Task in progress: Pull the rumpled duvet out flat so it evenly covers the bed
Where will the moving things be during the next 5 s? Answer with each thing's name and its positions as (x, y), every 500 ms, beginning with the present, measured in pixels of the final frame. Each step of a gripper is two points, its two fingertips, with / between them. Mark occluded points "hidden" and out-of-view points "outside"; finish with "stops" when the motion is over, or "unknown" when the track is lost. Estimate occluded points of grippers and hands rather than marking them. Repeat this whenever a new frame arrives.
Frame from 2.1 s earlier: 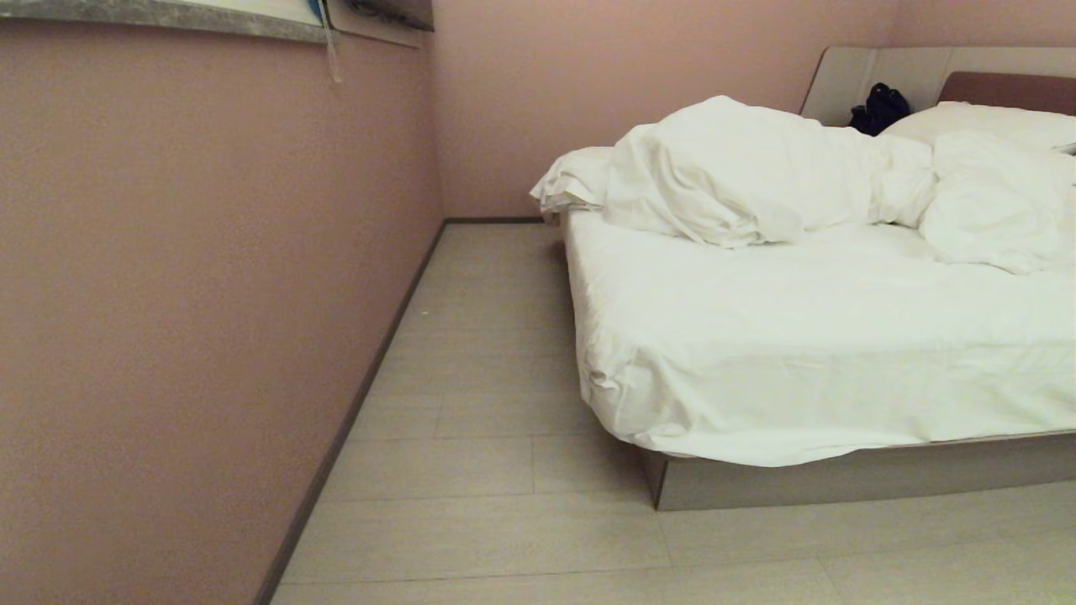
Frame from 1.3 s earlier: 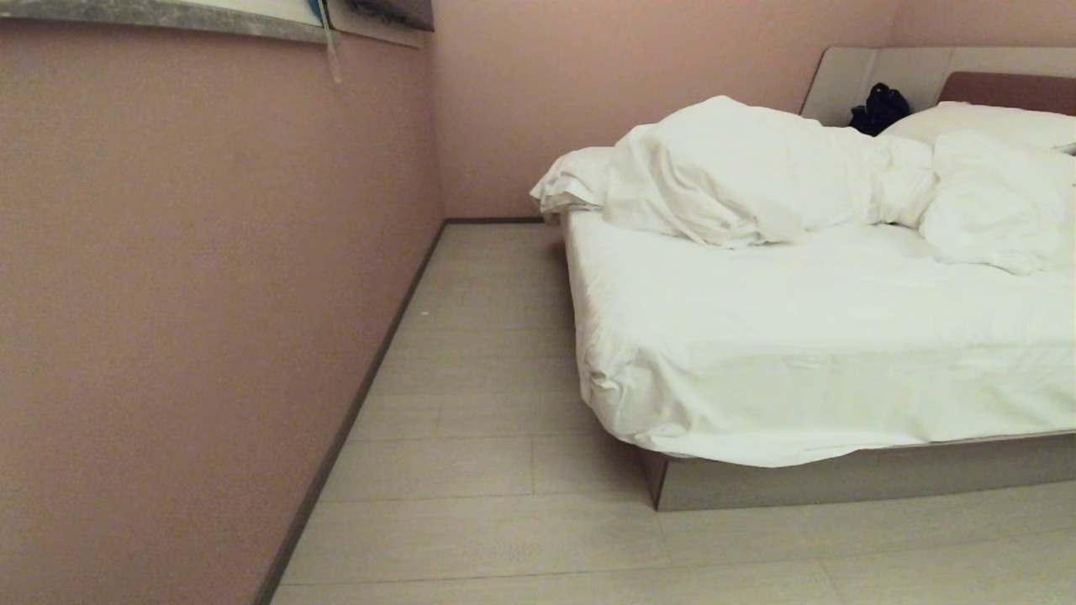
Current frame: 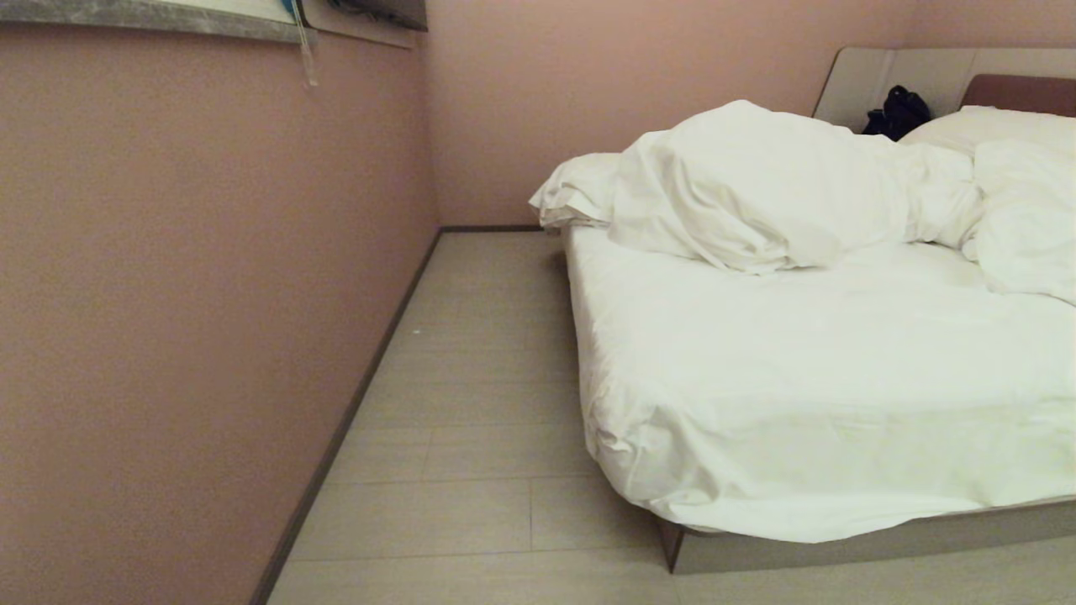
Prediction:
white duvet: (831, 193) (840, 204) (841, 205) (841, 205) (832, 206) (813, 208) (788, 211) (759, 214) (726, 215) (692, 215) (656, 215)

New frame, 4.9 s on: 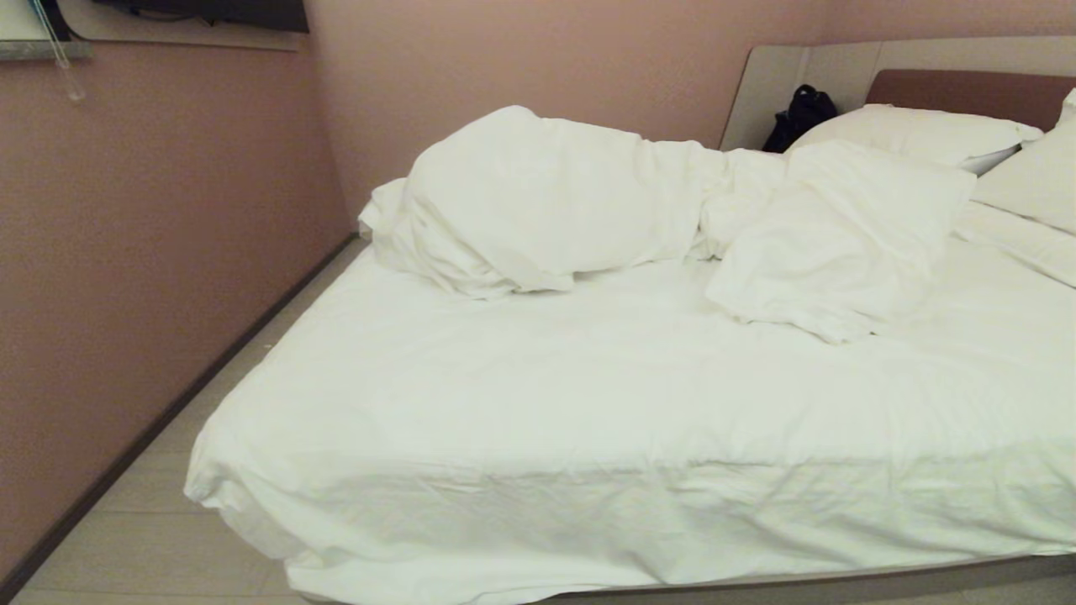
white duvet: (661, 215) (623, 215) (585, 213) (562, 215) (558, 220) (558, 223) (558, 223) (544, 223) (519, 224) (488, 227) (491, 227)

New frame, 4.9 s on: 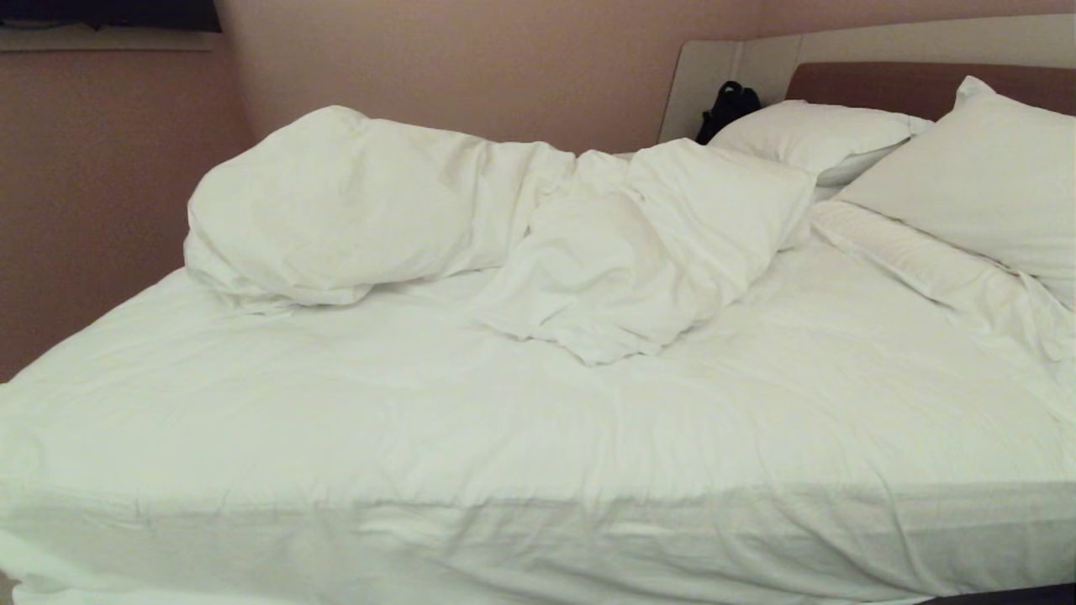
robot's right gripper: outside outside outside outside outside outside (900, 343)/(901, 343) (736, 293)/(736, 293) (695, 293)/(696, 293) (662, 292)/(662, 292) (640, 301)/(665, 303)

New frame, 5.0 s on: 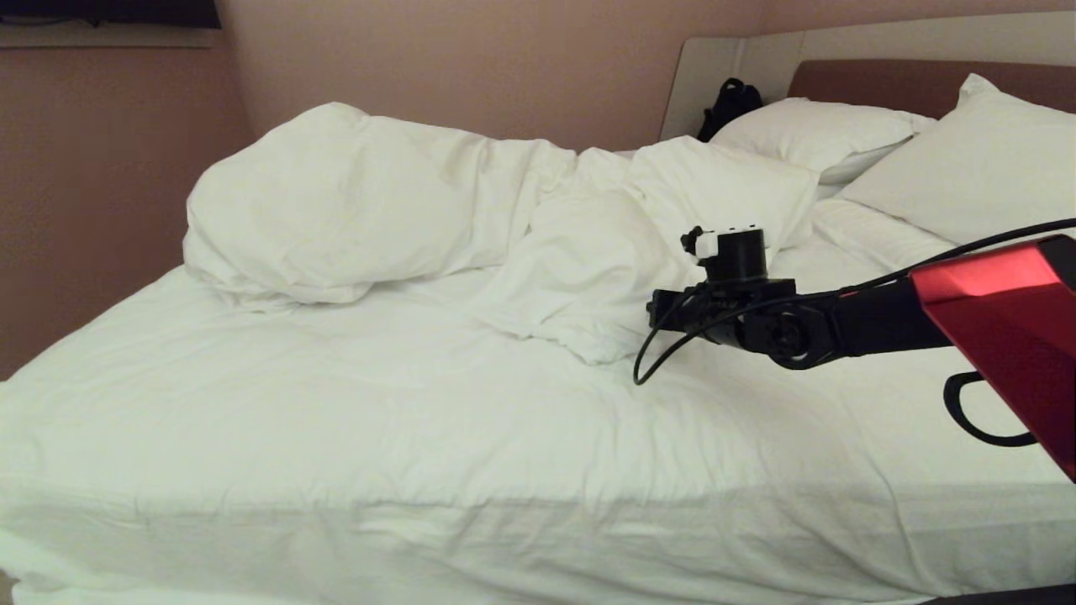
white duvet: (491, 227) (491, 227) (491, 227) (491, 227) (492, 226) (498, 225) (522, 224) (584, 224) (645, 225) (687, 228) (684, 229)
robot's right gripper: (640, 301)/(665, 303) (625, 304)/(672, 309) (615, 307)/(667, 312) (613, 326)/(665, 329) (635, 326)/(654, 327) (663, 300)/(666, 300) (714, 265)/(717, 266) (827, 207)/(831, 208) (1026, 99)/(1031, 102) outside outside

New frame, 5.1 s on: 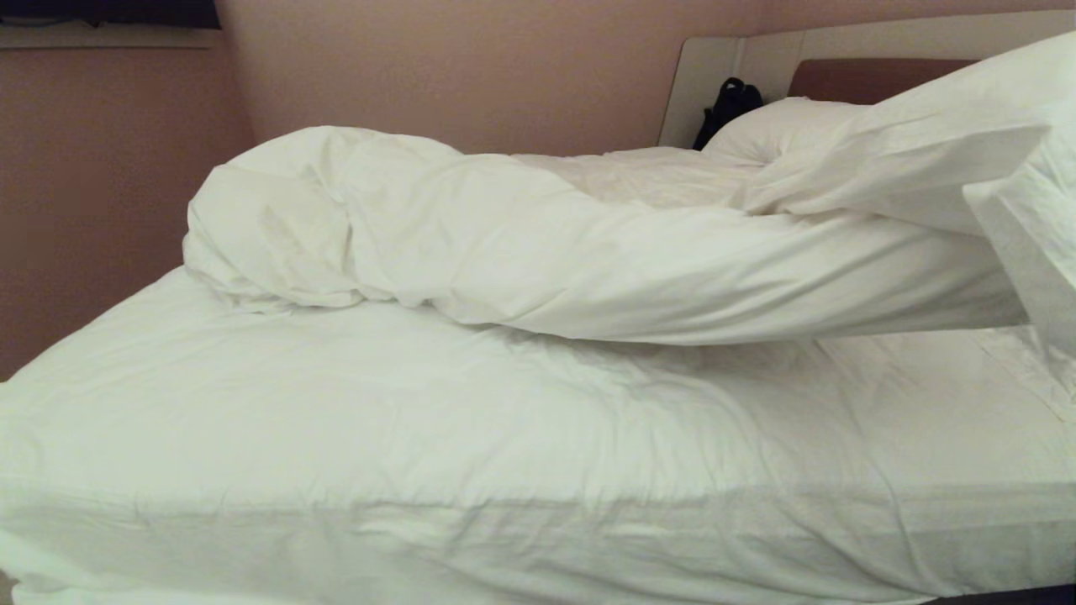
white duvet: (683, 229) (686, 298) (679, 328) stops
robot's right gripper: outside outside outside (1074, 102)/outside (955, 172)/(955, 172) (865, 216)/(865, 216) (912, 219)/(912, 219) (1068, 307)/(1068, 308) outside outside (1050, 401)/(1062, 425)

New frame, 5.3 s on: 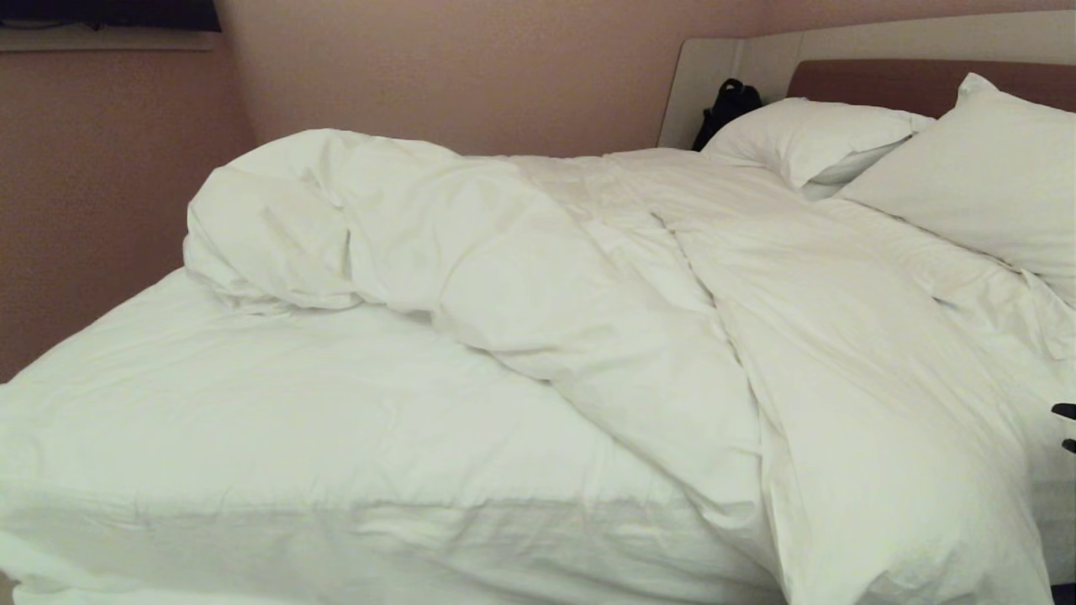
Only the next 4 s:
robot's right gripper: (1041, 401)/(1051, 433) (1013, 400)/(1023, 437) (981, 396)/(991, 432) (958, 400)/(967, 435) (935, 408)/(945, 438) (928, 414)/(935, 438) (933, 425)/(933, 425) (943, 420)/(943, 421) (1029, 396)/(1029, 397)

